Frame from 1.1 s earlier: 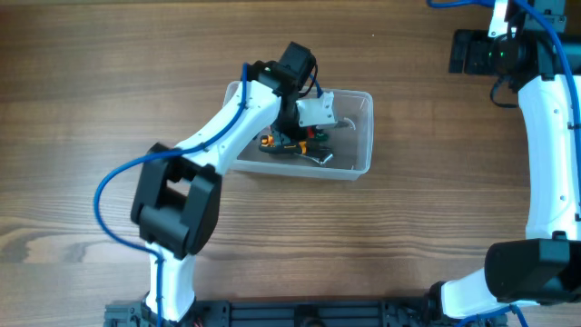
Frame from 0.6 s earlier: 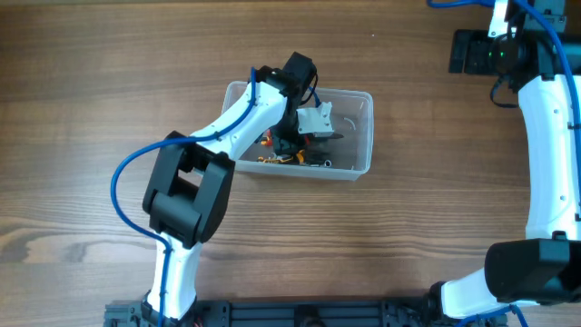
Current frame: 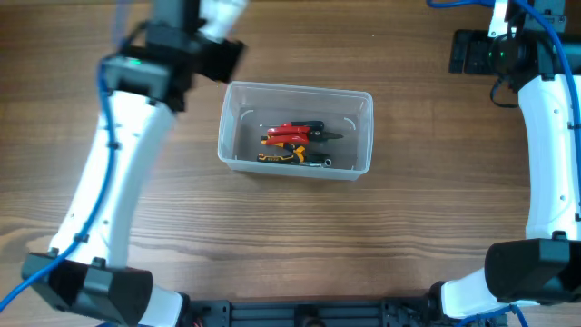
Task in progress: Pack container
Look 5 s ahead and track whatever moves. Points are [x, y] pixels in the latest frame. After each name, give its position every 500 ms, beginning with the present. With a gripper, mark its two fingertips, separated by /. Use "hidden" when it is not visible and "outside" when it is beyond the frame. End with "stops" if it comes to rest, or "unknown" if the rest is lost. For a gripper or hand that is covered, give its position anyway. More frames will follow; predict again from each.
robot's left gripper: [181, 23]/[227, 45] [107, 31]/[163, 32] [107, 31]/[163, 31] [107, 31]/[163, 32] [107, 31]/[163, 32] [107, 32]/[163, 32] [107, 32]/[163, 32] [107, 32]/[163, 32] [107, 32]/[163, 32] [107, 32]/[163, 32] [80, 14]/[139, 1]
robot's right gripper: [459, 52]/[515, 53] [459, 52]/[515, 53] [461, 50]/[518, 52] [549, 108]/outside [461, 137]/[537, 125] [422, 159]/[470, 152] [415, 162]/[460, 158] [407, 167]/[456, 158] [402, 171]/[451, 162] stops

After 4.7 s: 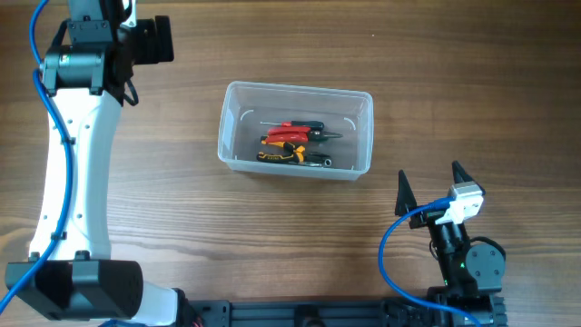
robot's left gripper: [103, 32]/[160, 32] [20, 13]/outside [51, 147]/[101, 119] [120, 174]/[150, 151] [141, 181]/[171, 164] [147, 186]/[177, 169] [136, 179]/[187, 177] stops

